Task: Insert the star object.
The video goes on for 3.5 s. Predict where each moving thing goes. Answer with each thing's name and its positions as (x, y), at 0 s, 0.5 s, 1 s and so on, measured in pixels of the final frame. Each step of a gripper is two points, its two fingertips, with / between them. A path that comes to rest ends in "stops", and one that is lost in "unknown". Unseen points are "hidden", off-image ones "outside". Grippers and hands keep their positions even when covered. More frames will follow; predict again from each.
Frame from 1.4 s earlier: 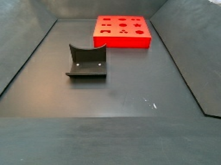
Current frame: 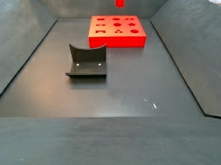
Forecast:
red star peg: (120, 1) (128, 6) (134, 10) (133, 13) (133, 12) (131, 13) (131, 16) (130, 18)
robot gripper: outside outside (129, 5)/(140, 5) (127, 8)/(138, 8) (127, 8)/(138, 8) (126, 8)/(137, 8) (126, 11)/(136, 11) (125, 14)/(135, 15)

